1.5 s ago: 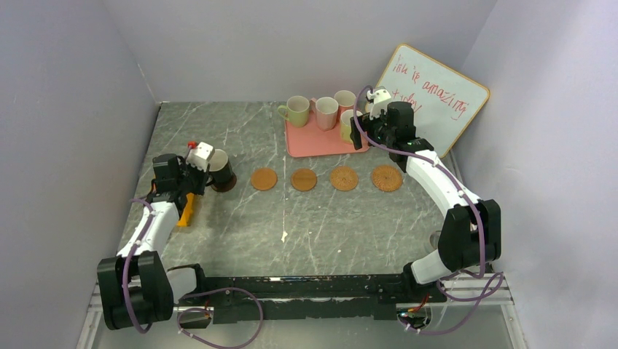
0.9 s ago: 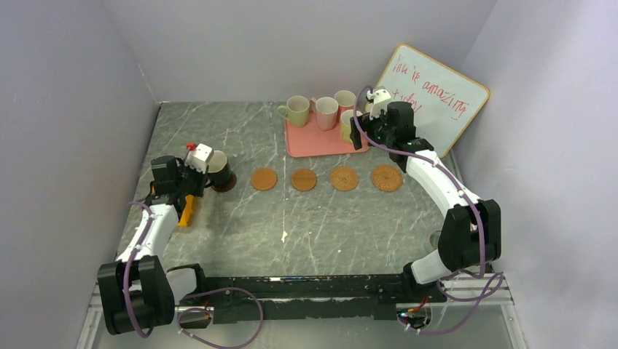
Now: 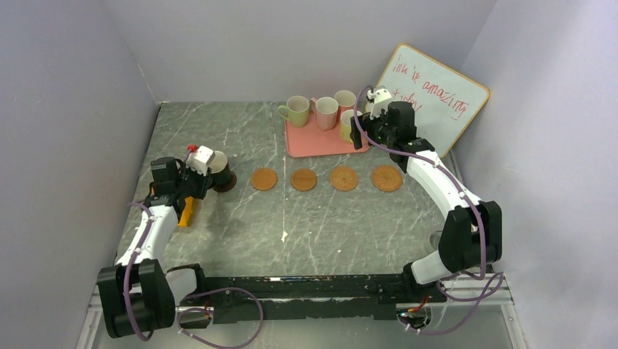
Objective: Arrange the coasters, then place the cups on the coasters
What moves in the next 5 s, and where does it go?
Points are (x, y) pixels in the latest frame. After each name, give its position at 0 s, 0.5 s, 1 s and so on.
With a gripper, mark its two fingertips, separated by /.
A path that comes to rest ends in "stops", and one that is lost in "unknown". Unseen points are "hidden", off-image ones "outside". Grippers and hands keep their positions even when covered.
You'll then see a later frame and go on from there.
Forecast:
robot's left gripper: (205, 178)/(211, 181) (206, 181)/(212, 184) (206, 181)/(212, 184) (207, 181)/(212, 183) (206, 181)/(211, 183) (206, 180)/(212, 183) (201, 177)/(214, 184) (189, 172)/(214, 184) (186, 156)/(213, 169) (201, 160)/(224, 177) (204, 165)/(227, 182)

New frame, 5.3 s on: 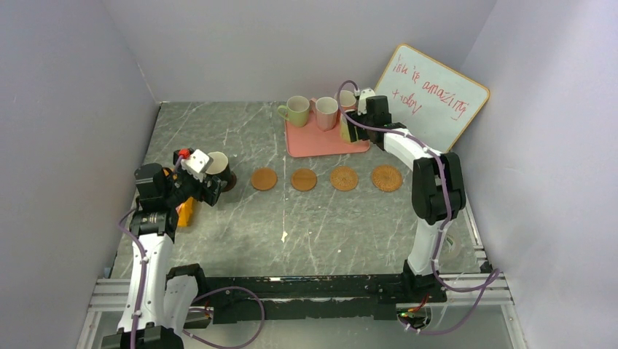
yellow-green mug: (351, 126) (353, 129) (354, 132) (357, 136) (358, 145) (334, 184) (323, 204) (324, 206) (327, 205) (329, 206) (333, 206)
robot's right gripper: (351, 133)/(369, 129) (356, 131)/(360, 130) (358, 130)/(362, 129) (359, 128)/(362, 127) (366, 136)/(370, 134) (342, 181)/(344, 178) (326, 204)/(327, 200) (332, 203)/(333, 199) (337, 207)/(338, 200) (338, 210)/(340, 199) (342, 212)/(344, 200)

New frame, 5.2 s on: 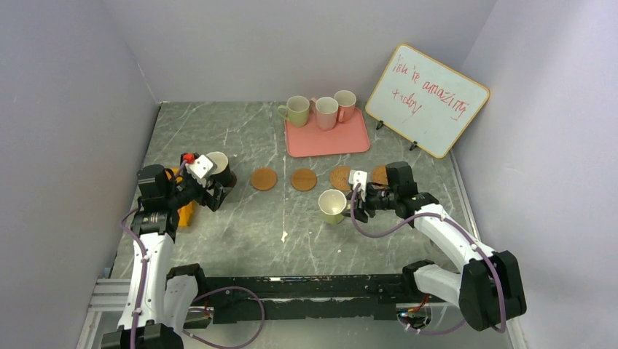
yellow-green mug: (334, 206) (336, 205) (336, 205) (333, 204) (332, 204) (329, 203) (319, 197) (299, 174) (274, 157) (267, 154) (263, 159)
robot's left gripper: (210, 168)/(231, 188) (210, 168)/(231, 188) (210, 168)/(231, 188) (210, 168)/(231, 188) (211, 168)/(231, 188) (211, 168)/(231, 188) (211, 168)/(231, 188) (197, 165)/(222, 183) (186, 173)/(213, 188) (184, 176)/(212, 190) (181, 176)/(209, 189)
robot's right gripper: (342, 213)/(345, 198) (344, 215)/(348, 192) (347, 212)/(350, 191) (344, 209)/(345, 197) (341, 212)/(342, 198) (341, 206)/(341, 203) (333, 203)/(333, 199) (312, 183)/(313, 179) (284, 156)/(286, 152) (275, 166)/(278, 164) (271, 166)/(273, 163)

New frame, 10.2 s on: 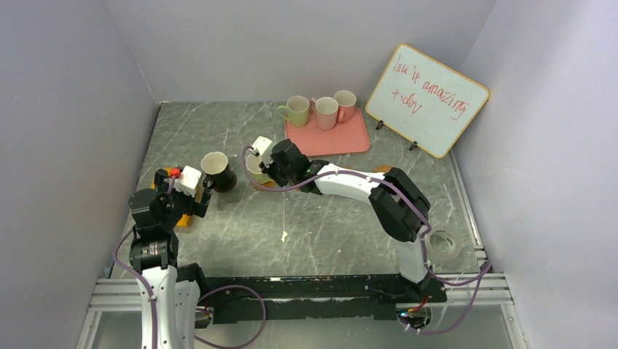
robot's right gripper: (271, 175)/(273, 172) (274, 175)/(276, 172) (273, 177)/(275, 174) (273, 177)/(274, 175) (273, 177)/(274, 175) (270, 179)/(277, 169) (267, 176)/(283, 155) (291, 142)/(313, 127) (313, 129)/(338, 121) (322, 115)/(347, 111) (320, 116)/(344, 110)

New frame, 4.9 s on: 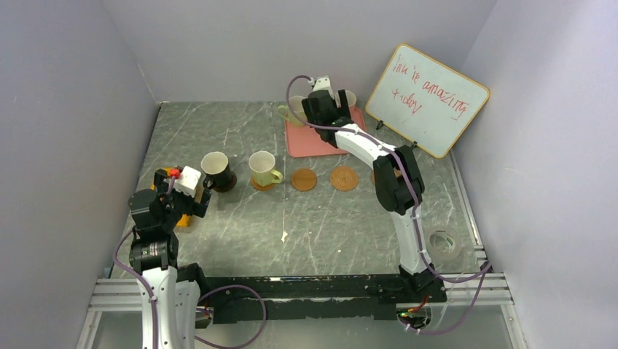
pale pink mug: hidden (325, 113) (325, 113) (325, 113) (325, 113) (326, 116) (328, 129) (326, 134) (316, 138) stops
robot's right gripper: (319, 115)/(343, 109) (320, 115)/(344, 111) (316, 107)/(340, 103) (313, 105)/(337, 101) (315, 107)/(338, 102) (315, 107)/(336, 102) (319, 127)/(338, 118) (316, 129)/(334, 118) (305, 136)/(322, 121) (306, 135)/(324, 120) (309, 127)/(329, 112)

